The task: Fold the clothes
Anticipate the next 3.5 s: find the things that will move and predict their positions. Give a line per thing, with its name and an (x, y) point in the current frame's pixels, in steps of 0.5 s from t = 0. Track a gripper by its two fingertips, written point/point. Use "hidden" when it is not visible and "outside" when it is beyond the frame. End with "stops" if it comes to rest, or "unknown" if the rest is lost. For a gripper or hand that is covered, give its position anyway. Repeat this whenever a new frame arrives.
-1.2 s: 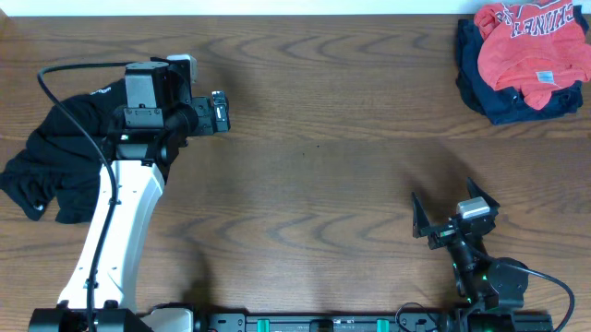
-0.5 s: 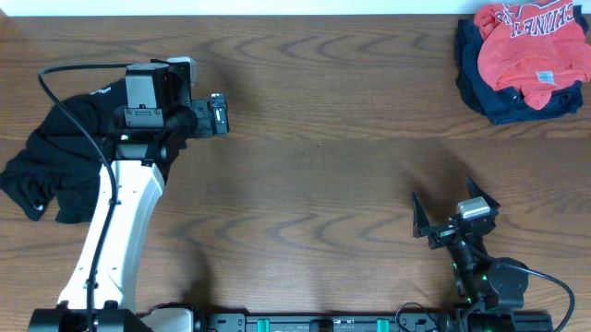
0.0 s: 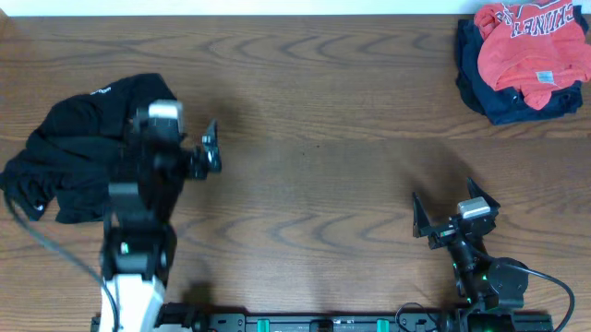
robot's left gripper: (164, 123)/(215, 126) (169, 169)/(219, 174) (173, 179)/(221, 184) (170, 180)/(219, 185) stops

